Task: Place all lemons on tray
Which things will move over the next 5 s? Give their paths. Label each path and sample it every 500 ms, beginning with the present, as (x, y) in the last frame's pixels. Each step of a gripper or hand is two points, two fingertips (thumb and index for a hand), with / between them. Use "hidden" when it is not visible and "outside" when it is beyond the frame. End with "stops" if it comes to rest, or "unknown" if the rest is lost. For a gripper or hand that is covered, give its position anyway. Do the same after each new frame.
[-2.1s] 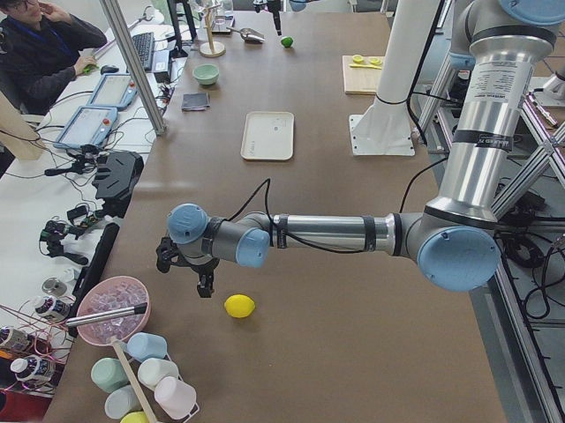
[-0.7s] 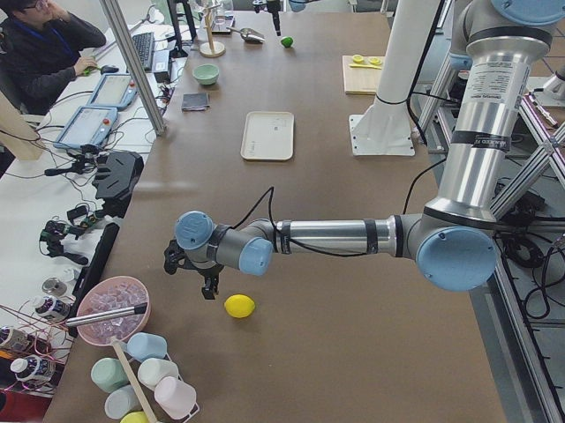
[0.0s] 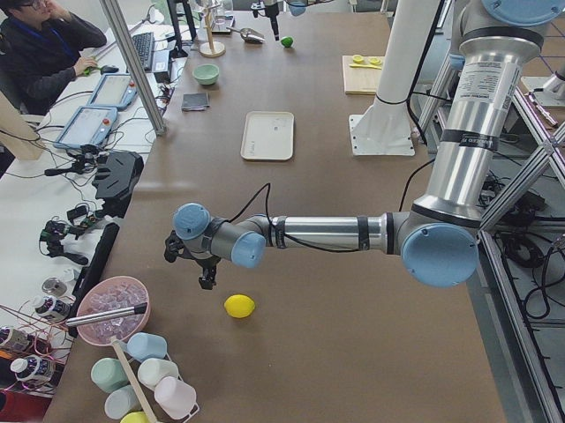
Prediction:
yellow lemon: (239, 306) (239, 306) (239, 306) (239, 306) (239, 307) (239, 309) (238, 312) (239, 300) (243, 253) (247, 206) (252, 169)
left gripper: (206, 289)/(210, 283) (208, 291)/(212, 286) (212, 295)/(217, 292) (221, 306)/(226, 302) (224, 316)/(229, 312) (227, 325)/(232, 321) (229, 328)/(234, 323) (231, 312)/(238, 308) (238, 265)/(243, 261) (244, 217)/(249, 214) (251, 178)/(255, 175)

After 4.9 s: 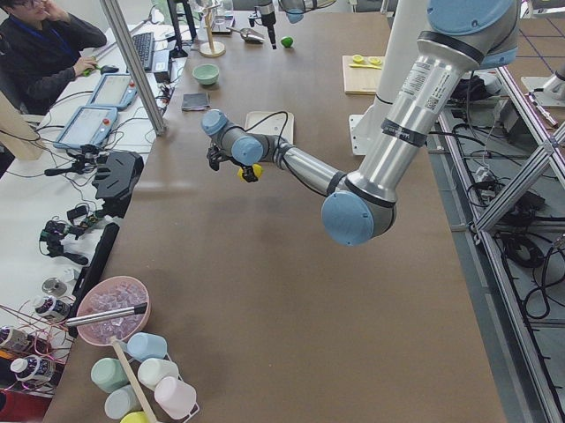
yellow lemon: (250, 172) (258, 161) (266, 149) (269, 141) (268, 135) (267, 133) (267, 138) stops
left gripper: (248, 182)/(253, 179) (257, 168)/(261, 165) (266, 155)/(270, 151) (261, 156)/(264, 153) (242, 172)/(244, 169) (226, 195)/(228, 191) (221, 222)/(223, 218) (217, 232)/(220, 228) stops
right gripper: (274, 49)/(275, 47) (274, 49)/(275, 47) (274, 49)/(275, 47) (273, 51)/(274, 48) (271, 53)/(272, 50) (271, 53)/(272, 51) (279, 47)/(280, 45) (289, 39)/(290, 36) (288, 41)/(288, 38) (286, 43)/(287, 39) (285, 45)/(285, 40)

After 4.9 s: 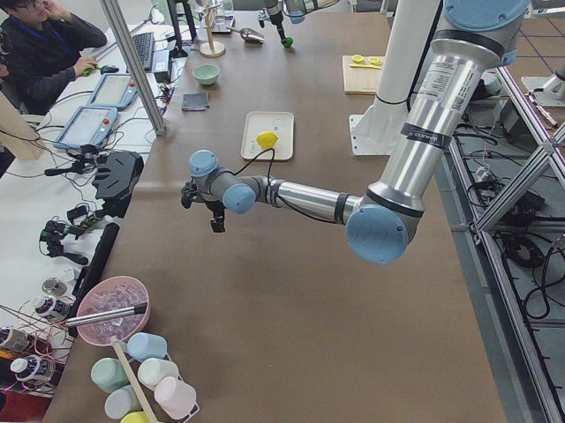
green lemon: (287, 41) (287, 41) (283, 46) (278, 55) (272, 63) (270, 76) (270, 93) (271, 110) (271, 119) stops
left gripper: (217, 233)/(220, 229) (217, 233)/(220, 229) (217, 232)/(220, 228) (218, 230)/(220, 226) (218, 228)/(220, 225) (218, 227)/(220, 224) (218, 227)/(220, 224) (218, 227)/(221, 224) (213, 233)/(216, 229) (203, 244)/(207, 240) (193, 255)/(198, 251)
right gripper: (284, 45)/(285, 41) (286, 46)/(286, 40) (282, 51)/(282, 45) (276, 59)/(276, 53) (270, 68)/(270, 61) (267, 79)/(268, 73) (267, 94)/(269, 88) (267, 108)/(270, 102) (268, 102)/(270, 97) (268, 76)/(270, 71) (269, 49)/(270, 45)
hand on the left: (49, 15)/(42, 4) (49, 14)/(42, 3) (49, 13)/(43, 3) (49, 13)/(44, 3) (50, 12)/(45, 3) (51, 13)/(46, 4) (53, 15)/(49, 7) (54, 17)/(51, 9) (56, 18)/(53, 11) stops

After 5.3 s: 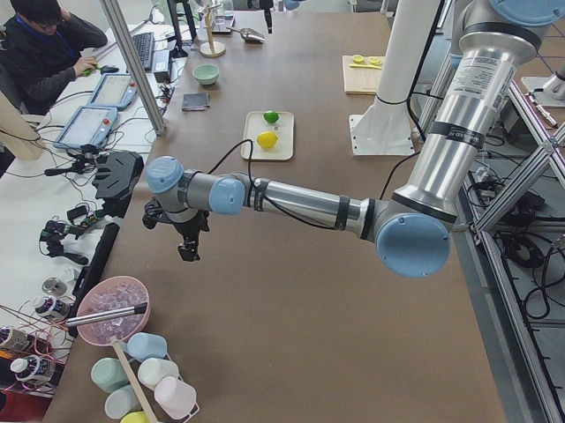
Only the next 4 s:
left gripper: (187, 261)/(193, 257) (197, 290)/(204, 286) (204, 311)/(211, 307) (207, 314)/(212, 309) stops

